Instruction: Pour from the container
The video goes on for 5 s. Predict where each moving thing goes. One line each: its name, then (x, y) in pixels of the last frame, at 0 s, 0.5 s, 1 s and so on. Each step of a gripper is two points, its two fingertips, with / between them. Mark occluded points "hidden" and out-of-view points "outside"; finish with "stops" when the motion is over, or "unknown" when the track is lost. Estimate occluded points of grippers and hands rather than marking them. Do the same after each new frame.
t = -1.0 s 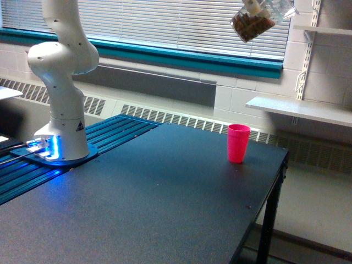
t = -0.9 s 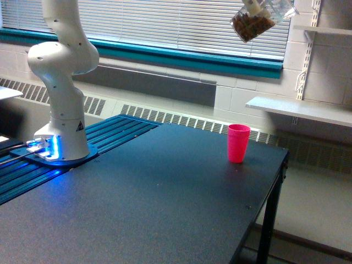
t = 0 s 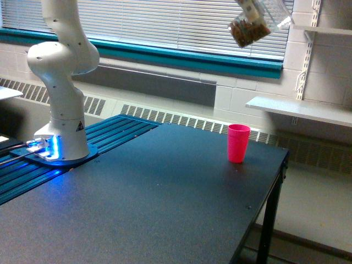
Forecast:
clear plastic cup: (261, 20) (256, 31) (242, 40) (232, 58) (228, 70) (225, 85) (224, 96) (225, 105) (227, 108) (227, 111) (228, 112)
brown nuts: (248, 33) (244, 43) (231, 51) (222, 68) (218, 79) (216, 93) (216, 103) (219, 111) (221, 114) (222, 117) (223, 120)
gripper: (256, 21)/(257, 22) (255, 35)/(255, 36) (240, 42)/(240, 42) (231, 61)/(231, 61) (227, 73)/(227, 73) (223, 89)/(223, 89) (223, 98)/(223, 98) (225, 106)/(224, 106) (226, 110)/(225, 110) (226, 111)/(225, 111) (223, 115)/(223, 115)

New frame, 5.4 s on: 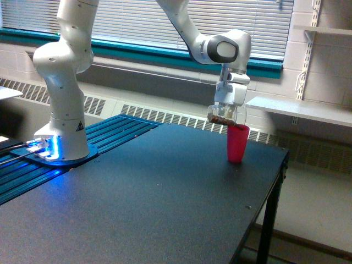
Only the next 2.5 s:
brown nuts: (224, 122) (227, 123) (229, 125) (232, 126) hidden hidden

